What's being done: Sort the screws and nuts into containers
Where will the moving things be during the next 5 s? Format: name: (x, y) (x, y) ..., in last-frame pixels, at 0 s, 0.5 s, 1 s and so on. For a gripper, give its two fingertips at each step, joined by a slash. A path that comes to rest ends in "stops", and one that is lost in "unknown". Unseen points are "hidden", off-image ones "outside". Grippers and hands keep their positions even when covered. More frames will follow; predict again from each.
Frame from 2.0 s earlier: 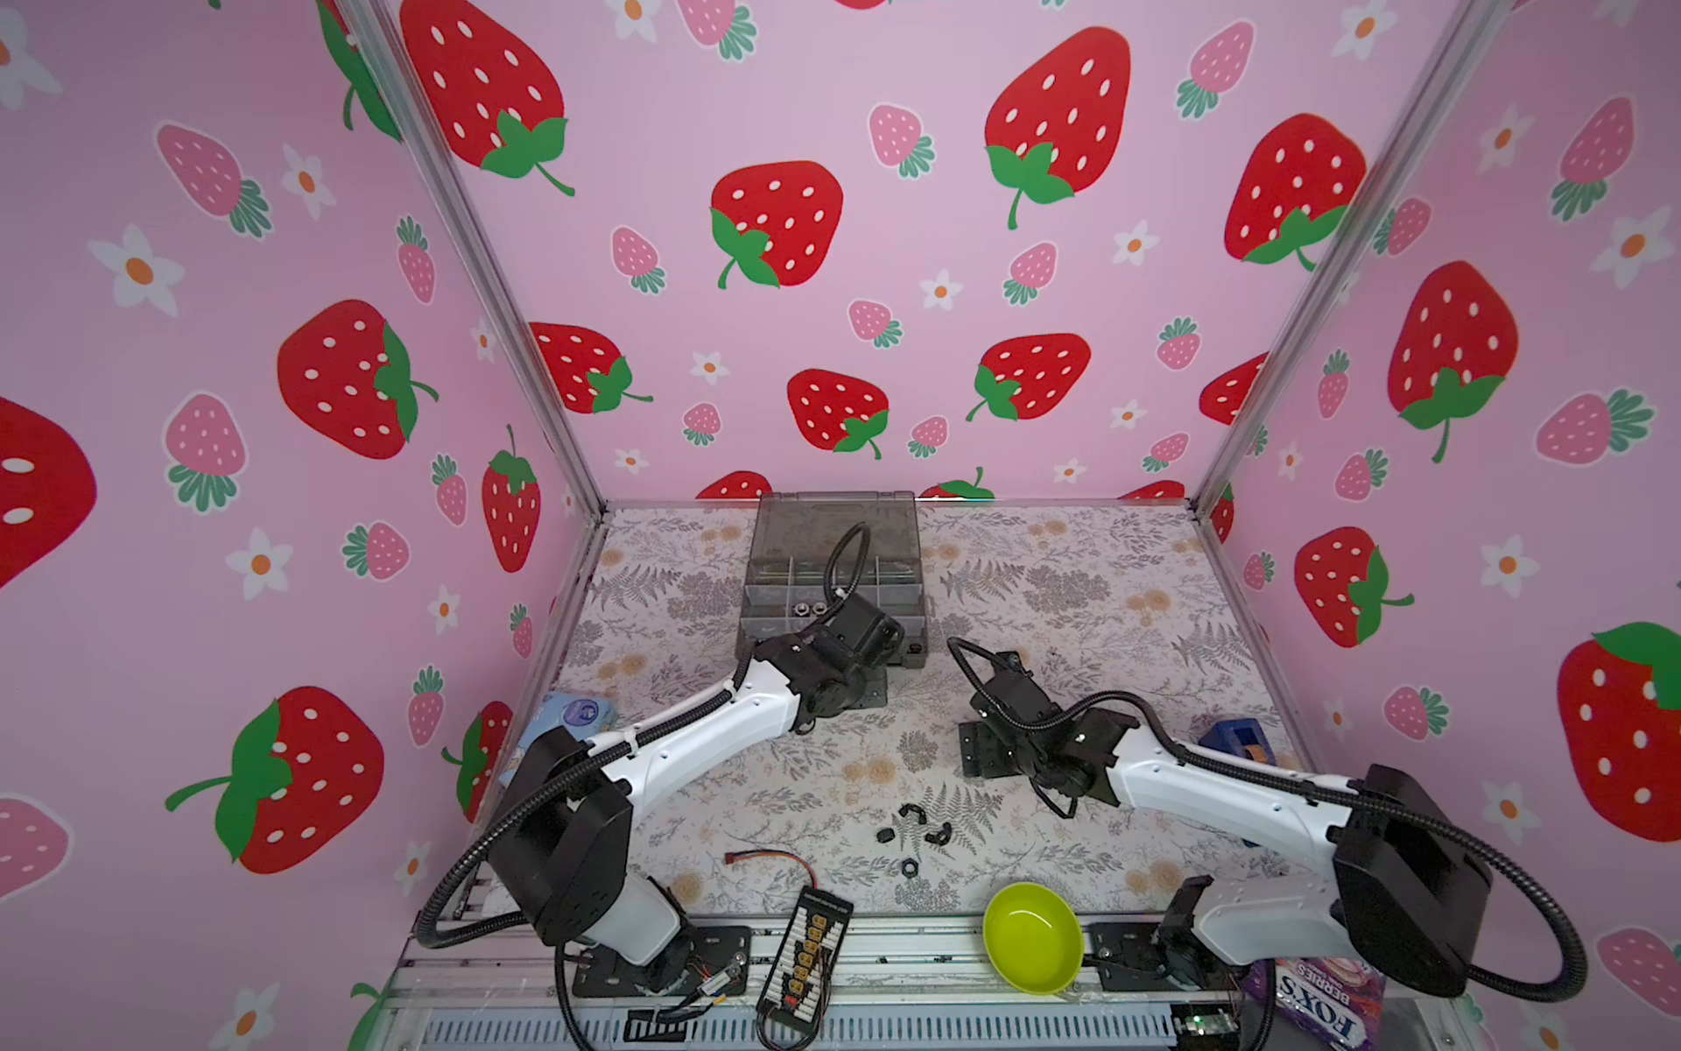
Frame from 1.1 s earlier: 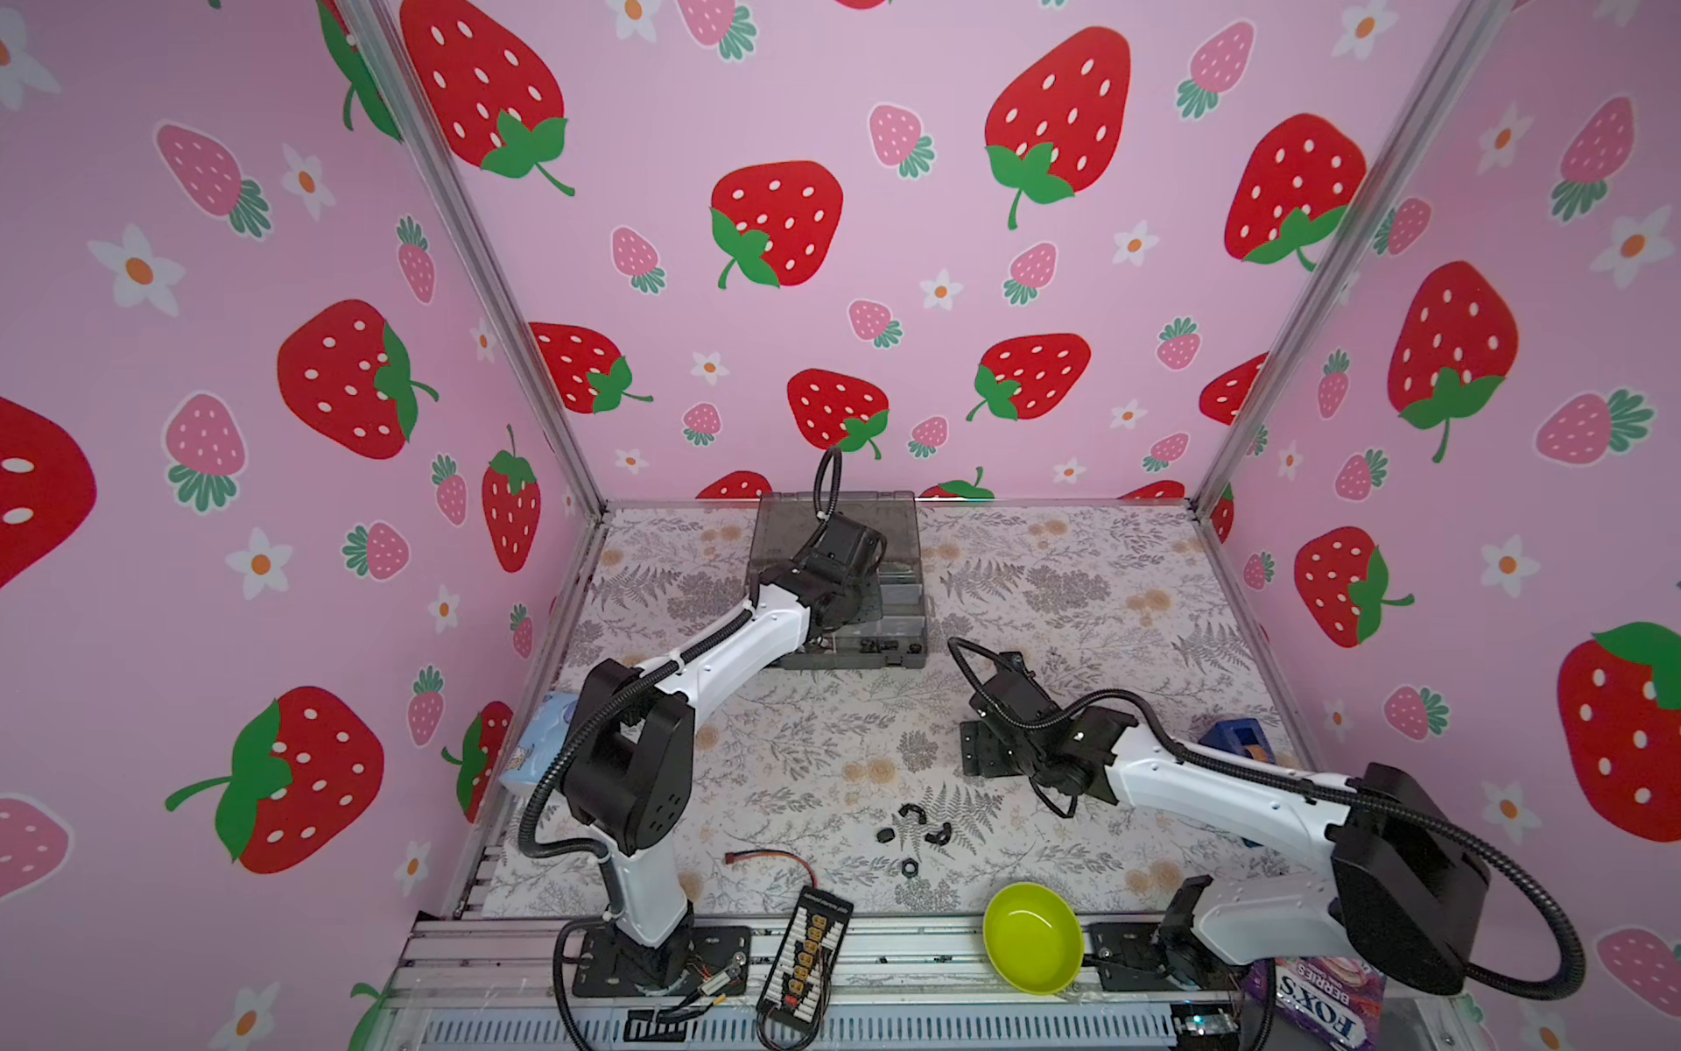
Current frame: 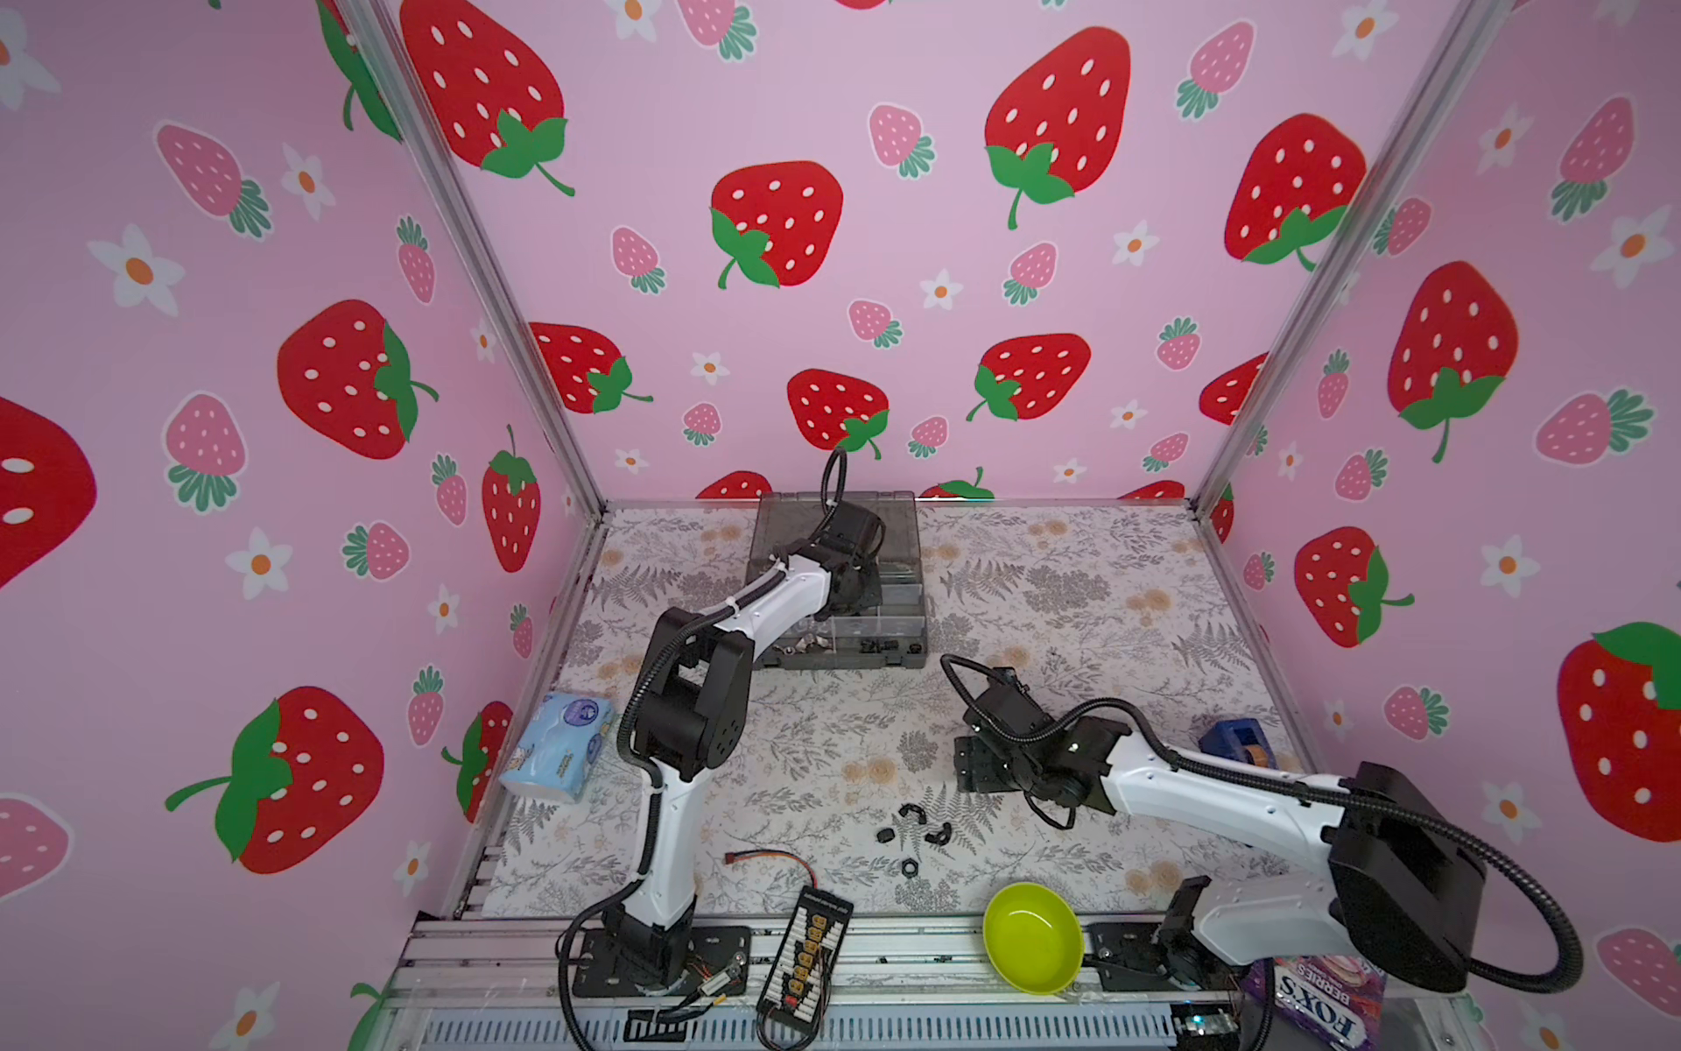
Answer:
robot's left gripper: (857, 595)/(860, 595) (851, 599)/(868, 597) (823, 583)/(866, 575) (785, 608)/(847, 594) (780, 611)/(842, 595) (776, 609)/(839, 593) (774, 614)/(836, 598) (758, 635)/(821, 616) (750, 647)/(813, 627) stops
robot's right gripper: (956, 760)/(1010, 756) (945, 794)/(988, 785) (941, 850)/(978, 832) (935, 831)/(969, 814) (947, 820)/(960, 814) (947, 814)/(949, 813) (953, 799)/(955, 798) (926, 658)/(928, 657) (872, 590)/(874, 589) (856, 589)/(859, 589) (851, 590)/(862, 586)

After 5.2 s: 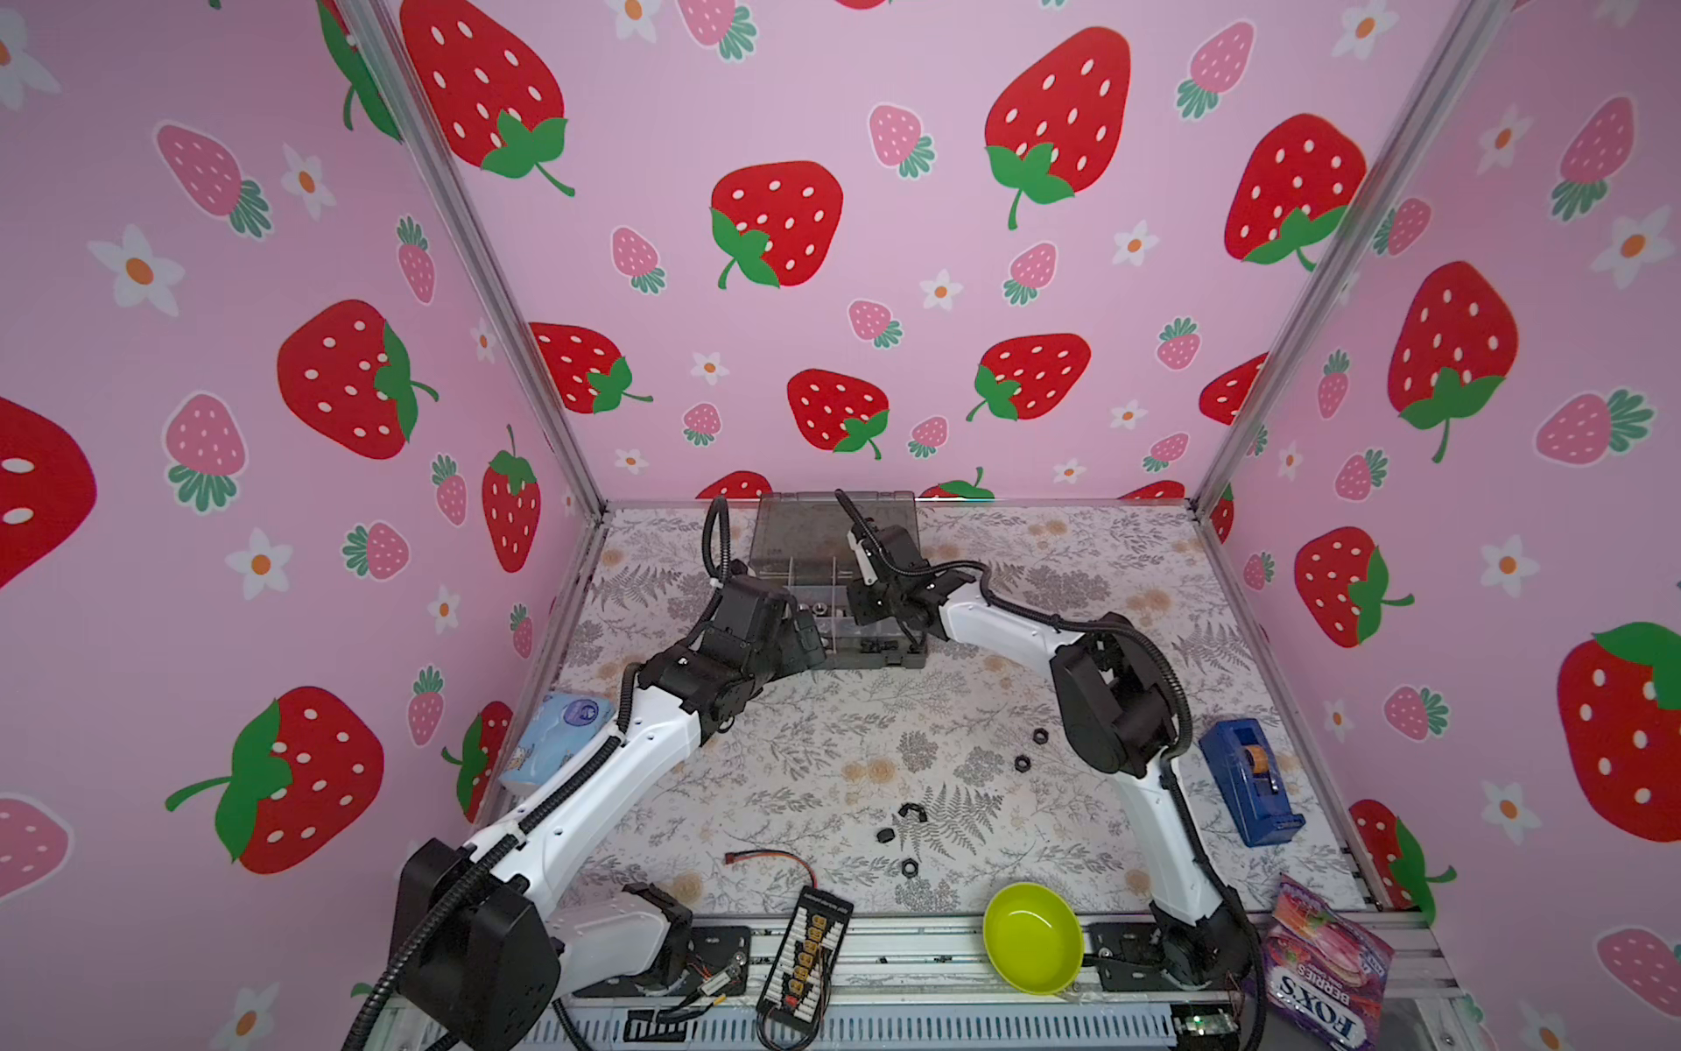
robot's left gripper: (748, 650)/(812, 630) (768, 674)/(825, 665) (837, 745)/(894, 777) (874, 782)/(909, 820) (892, 782)/(919, 815) (902, 783)/(918, 801) (908, 790)/(911, 792) (900, 784)/(902, 787) (882, 661)/(886, 662) (854, 592)/(857, 592) (856, 593)/(860, 593)
robot's right gripper: (847, 591)/(864, 585) (871, 587)/(902, 579) (944, 634)/(1004, 632) (984, 641)/(1045, 649) (987, 640)/(1048, 650) (991, 641)/(1053, 652) (994, 638)/(1056, 650) (995, 638)/(1057, 651) (1001, 643)/(1063, 657) (1005, 646)/(1067, 661) (1019, 673)/(1082, 688)

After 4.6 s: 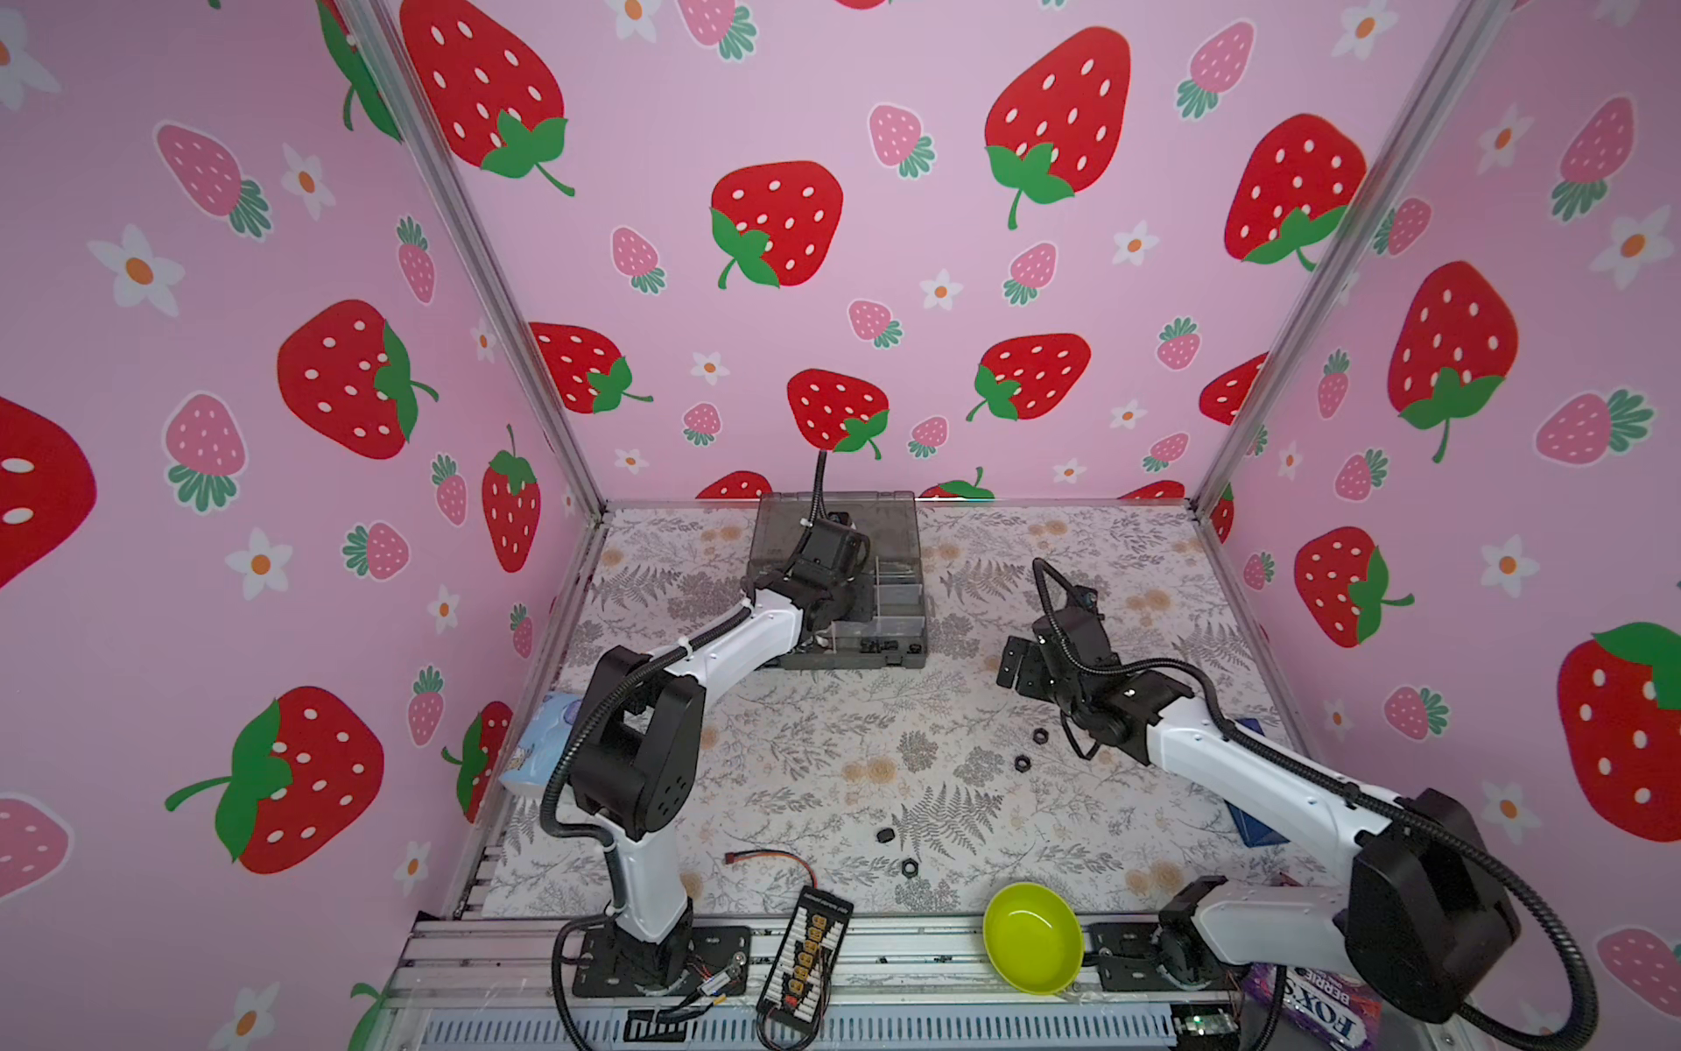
robot's left gripper: (853, 591)/(857, 591) (858, 591)/(861, 591) (854, 593)/(867, 593) (817, 584)/(874, 579) (774, 625)/(836, 615) (769, 637)/(830, 624) stops
robot's right gripper: (1007, 649)/(1069, 664) (1022, 677)/(1085, 693) (1029, 697)/(1089, 712) (1034, 722)/(1073, 730) (1032, 736)/(1058, 739) (1033, 728)/(1046, 730) (1034, 728)/(1047, 730) (1022, 699)/(1034, 700) (956, 605)/(968, 605) (901, 586)/(911, 584) (893, 597)/(904, 595)

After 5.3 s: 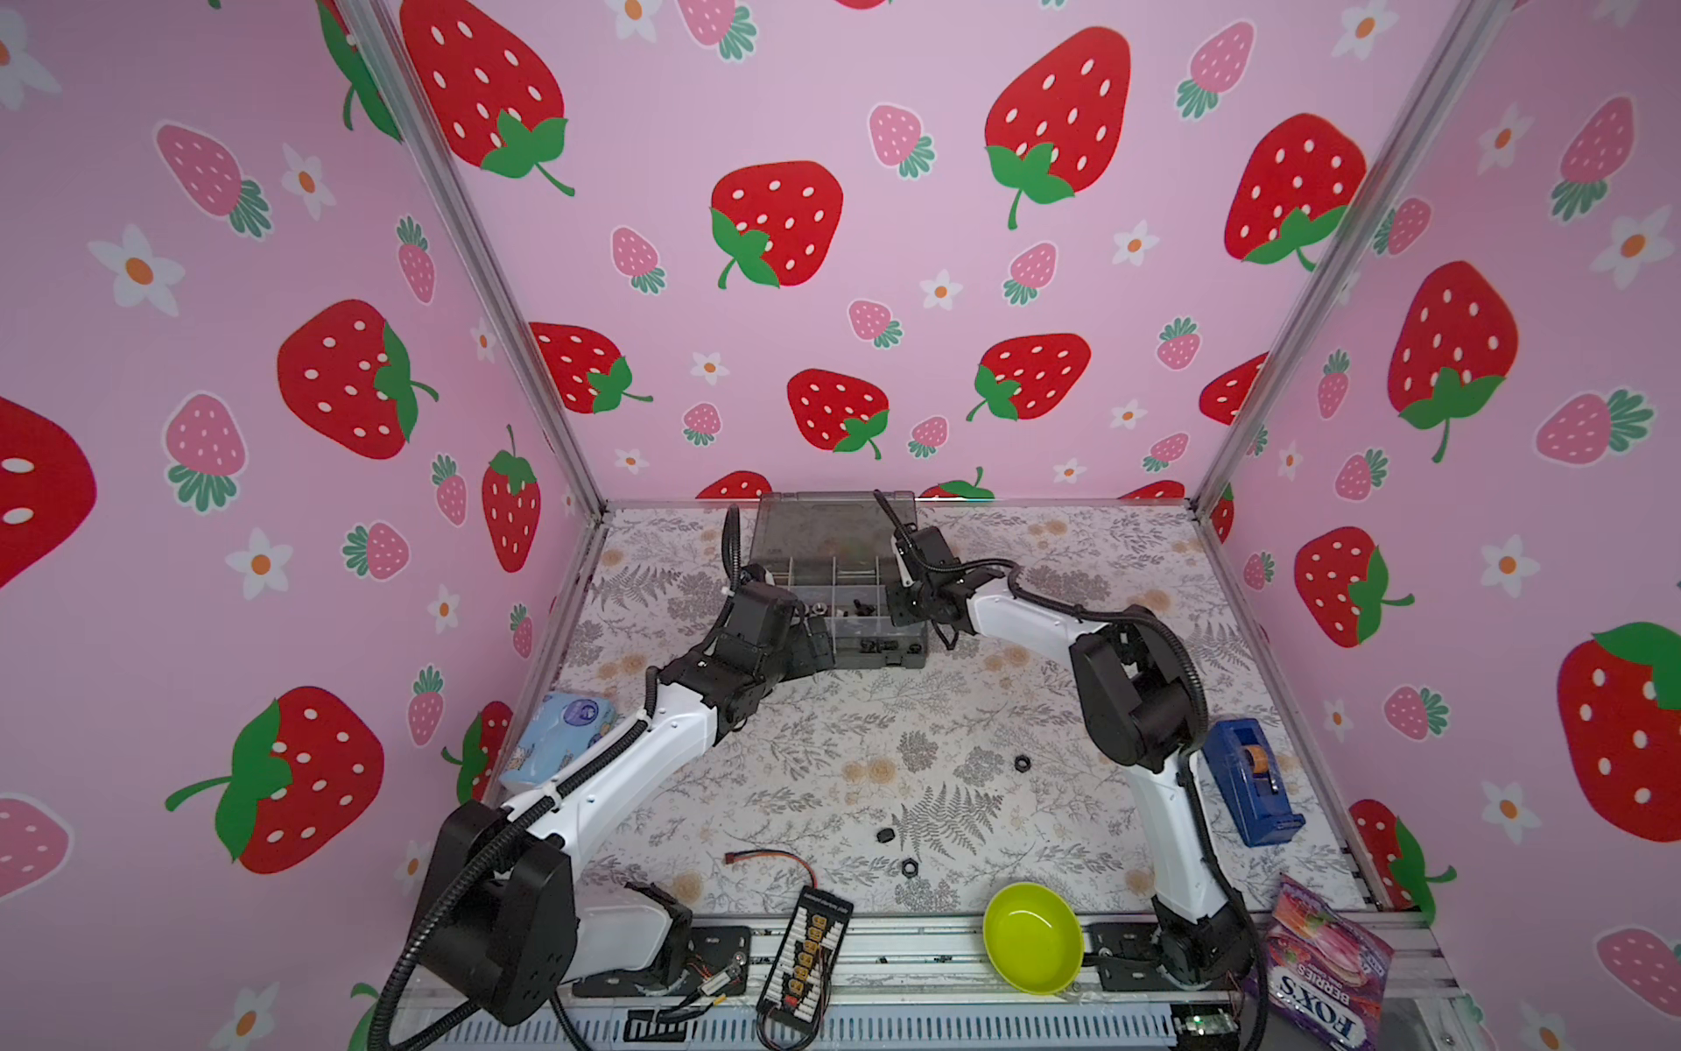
robot's left gripper: (761, 647)/(822, 632) (754, 644)/(816, 630) (746, 667)/(808, 651) (747, 668)/(809, 651) (749, 670)/(811, 653) (749, 671)/(811, 654) (749, 671)/(811, 654) (749, 671)/(811, 654) (748, 679)/(809, 662) (748, 694)/(808, 677) (771, 724)/(828, 712)
robot's right gripper: (889, 597)/(906, 593) (921, 596)/(942, 592) (999, 710)/(1030, 710) (1012, 747)/(1041, 747) (1010, 758)/(1035, 757) (1005, 762)/(1025, 760) (1007, 761)/(1019, 760) (973, 699)/(985, 698) (911, 608)/(922, 606) (888, 597)/(898, 594) (884, 599)/(901, 595)

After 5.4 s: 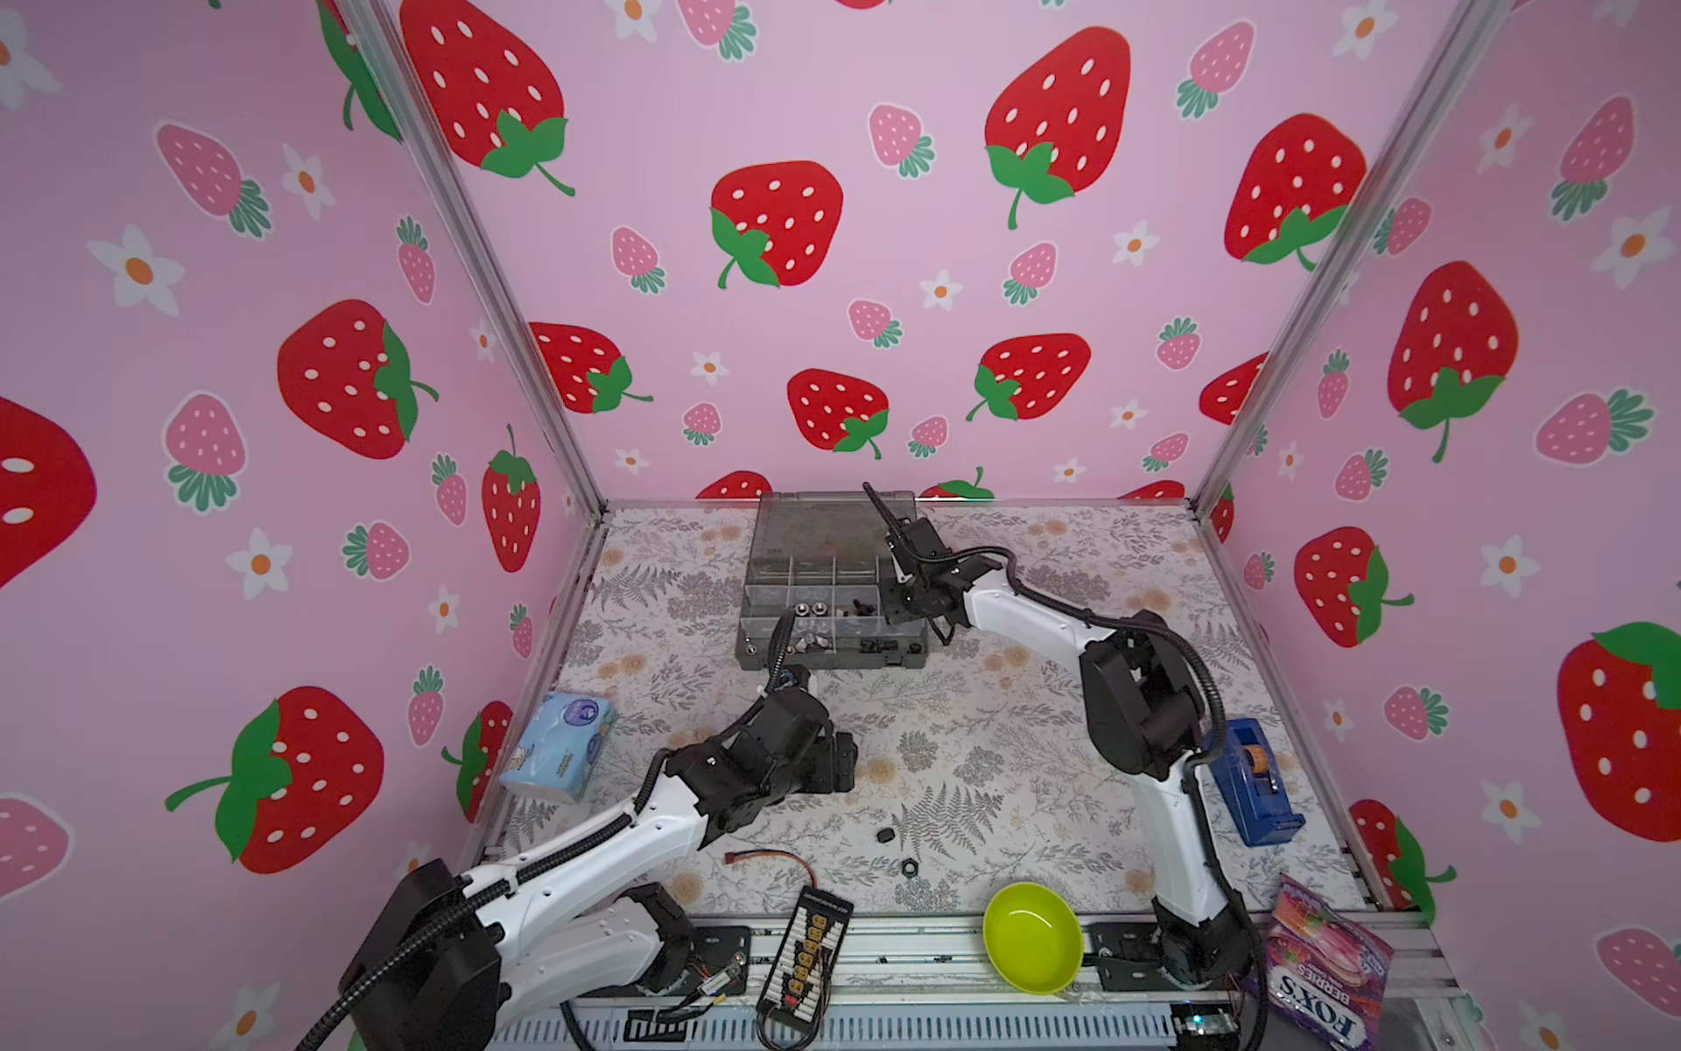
robot's left gripper: (799, 750)/(855, 751) (848, 793)/(884, 810) (860, 819)/(890, 843) (871, 826)/(894, 847) (883, 830)/(891, 838) (882, 808)/(888, 813) (892, 688)/(899, 691) (894, 605)/(901, 606) (902, 595)/(909, 596) (890, 597)/(909, 600) (882, 578)/(917, 582)
robot's right gripper: (883, 598)/(912, 590) (949, 601)/(1009, 597) (977, 610)/(1040, 613) (982, 610)/(1045, 615) (986, 610)/(1049, 615) (996, 618)/(1059, 625) (1007, 632)/(1071, 643) (1009, 635)/(1073, 648) (1008, 642)/(1071, 656) stops

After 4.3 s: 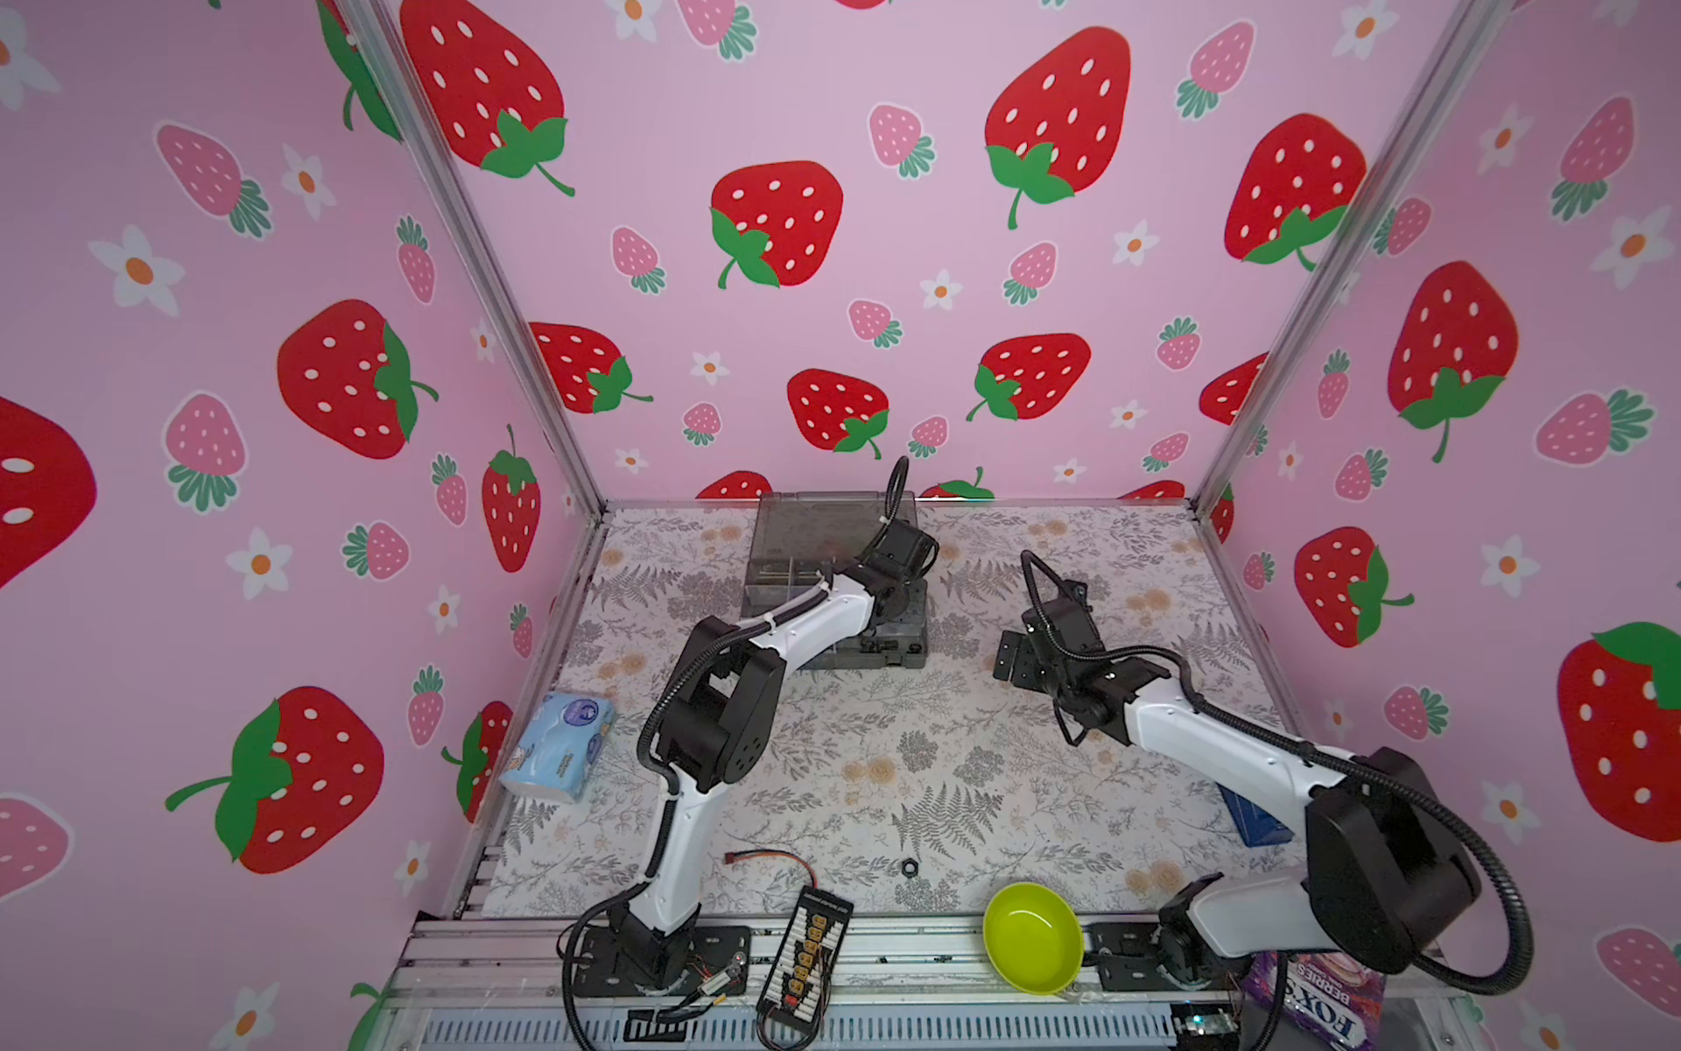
robot's left gripper: (896, 598)/(906, 599) (886, 594)/(913, 597) (864, 565)/(920, 571) (796, 595)/(864, 596) (711, 649)/(781, 633) (672, 691)/(742, 666) (665, 701)/(733, 671) (653, 709)/(722, 678) stops
robot's right gripper: (1005, 645)/(1067, 658) (1004, 644)/(1065, 658) (1005, 646)/(1067, 660) (996, 664)/(1061, 671) (971, 681)/(1035, 680) (913, 754)/(966, 734) (906, 840)/(938, 810) (902, 874)/(922, 844) stops

